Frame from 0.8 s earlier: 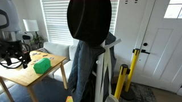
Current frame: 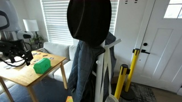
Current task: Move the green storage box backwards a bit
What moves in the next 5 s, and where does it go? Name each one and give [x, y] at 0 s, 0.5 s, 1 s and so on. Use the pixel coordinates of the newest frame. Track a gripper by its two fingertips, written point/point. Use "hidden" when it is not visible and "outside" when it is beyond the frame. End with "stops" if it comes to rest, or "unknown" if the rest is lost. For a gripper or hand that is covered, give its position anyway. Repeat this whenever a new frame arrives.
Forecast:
green storage box: [42, 66] [42, 66] [42, 66] [42, 66] [42, 66] [41, 66] [40, 66] [38, 65] [38, 64] [38, 62] [39, 62]
gripper: [29, 65]/[16, 63] [40, 64]/[32, 62] [44, 66]/[41, 65] [44, 67]/[44, 66] [45, 68]/[45, 68] [44, 69]/[44, 69] [39, 68]/[39, 68] [33, 68]/[33, 68] [31, 66]/[31, 66] [31, 65]/[31, 65] [31, 62]/[31, 62]

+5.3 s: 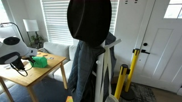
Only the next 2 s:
gripper: [32, 62]/[32, 62] [33, 61]/[33, 61] [31, 61]/[31, 61] [26, 56]/[21, 54] [25, 52]/[14, 50]

